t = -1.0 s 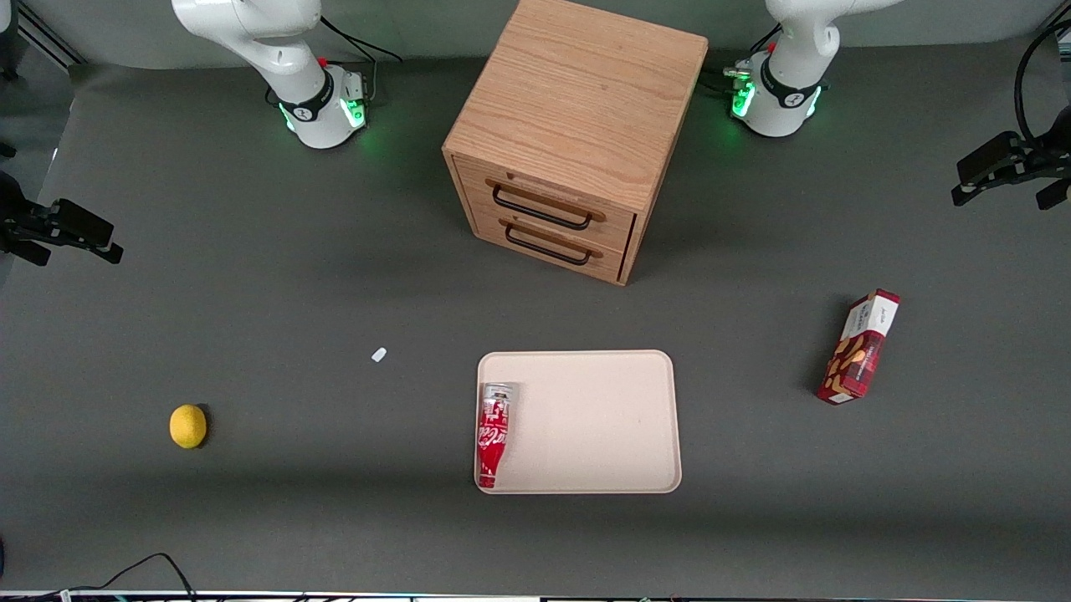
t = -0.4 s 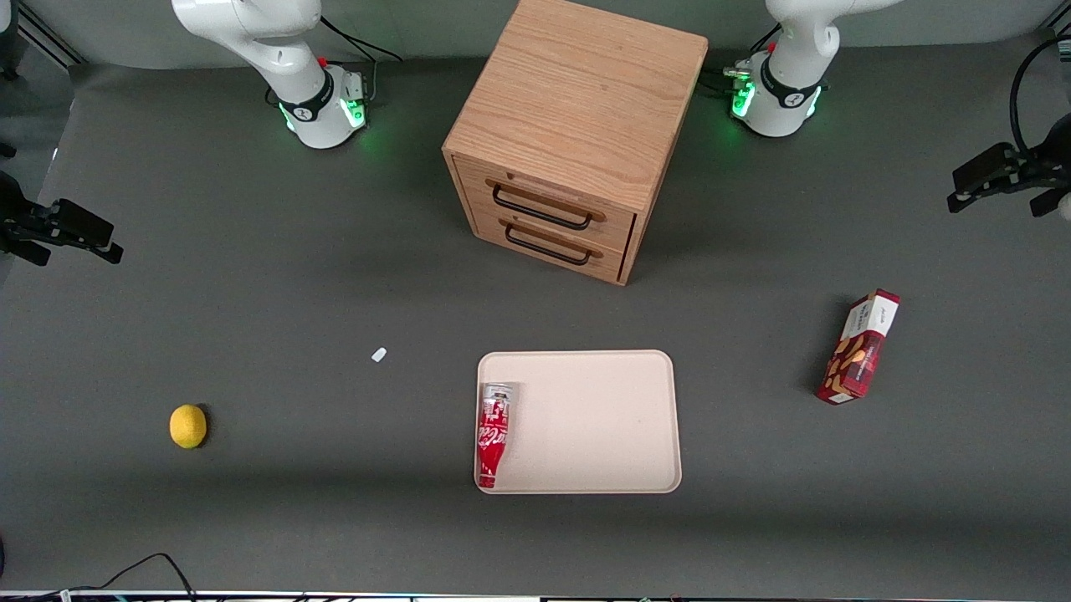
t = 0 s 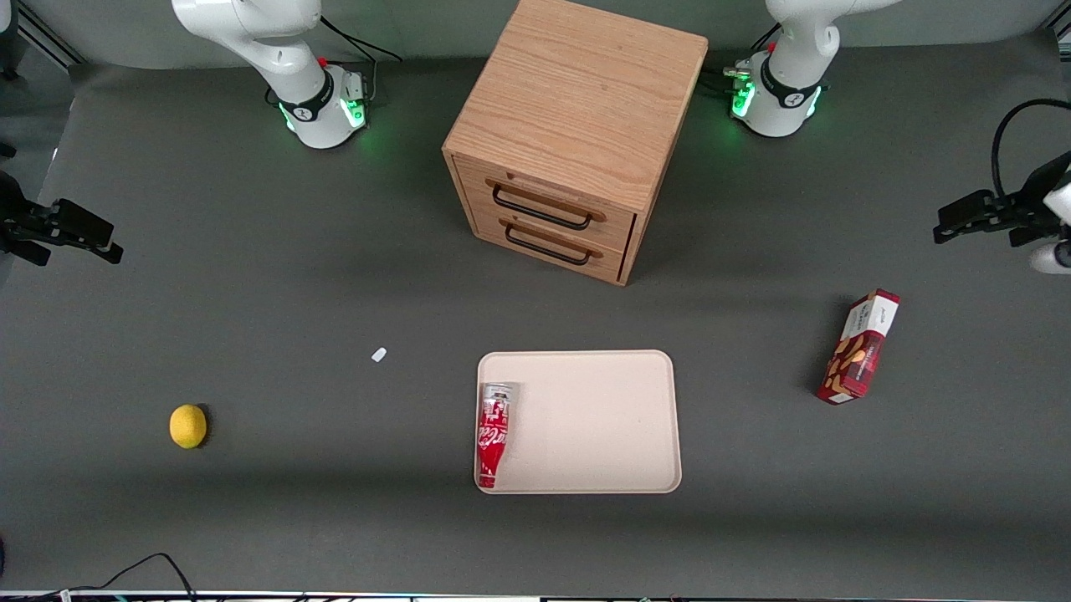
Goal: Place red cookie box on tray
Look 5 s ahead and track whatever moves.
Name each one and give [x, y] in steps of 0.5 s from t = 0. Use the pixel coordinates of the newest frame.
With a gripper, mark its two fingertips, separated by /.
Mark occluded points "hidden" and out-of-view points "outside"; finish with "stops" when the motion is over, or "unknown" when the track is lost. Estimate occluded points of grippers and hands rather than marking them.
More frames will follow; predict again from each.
red cookie box: [859, 346] [859, 346] [859, 346] [859, 346] [859, 346] [870, 346] [893, 334] [845, 343] [741, 385] [674, 411] [669, 410]
gripper: [938, 237]/[1008, 240] [902, 279]/[963, 292] [866, 318]/[920, 334] [845, 336]/[893, 352] [843, 341]/[872, 351] [860, 348]/[870, 351] [902, 328]/[911, 330] [829, 347]/[839, 347] [700, 397]/[708, 396] [660, 412]/[667, 411] [661, 412]/[669, 411]

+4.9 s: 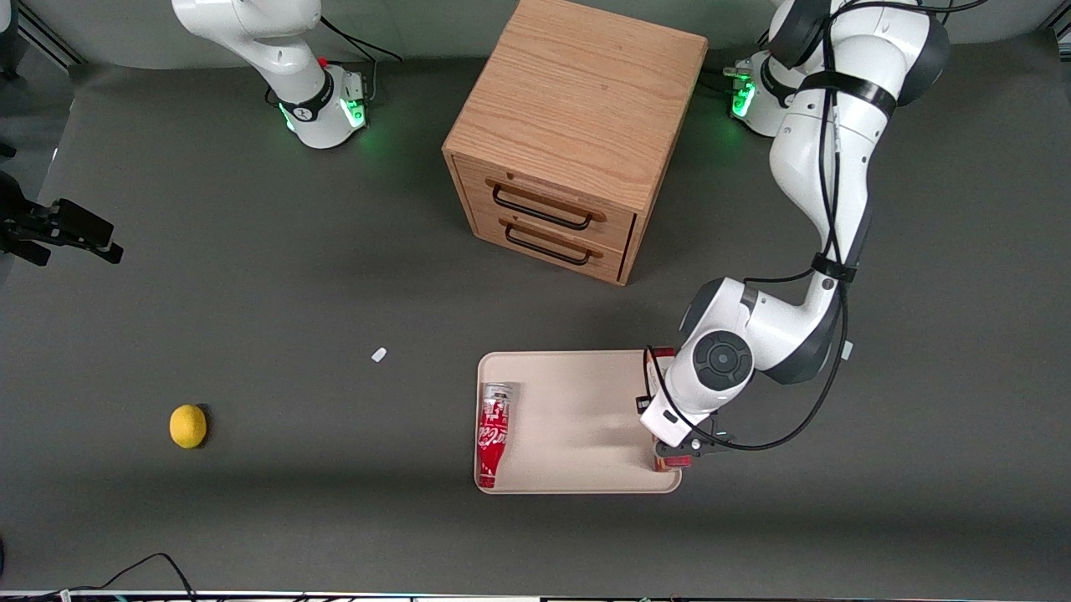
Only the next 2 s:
gripper: [662, 411]/[669, 410] [652, 418]/[677, 415] [667, 437]/[718, 430] [775, 401]/[831, 389] [904, 309]/[968, 301]

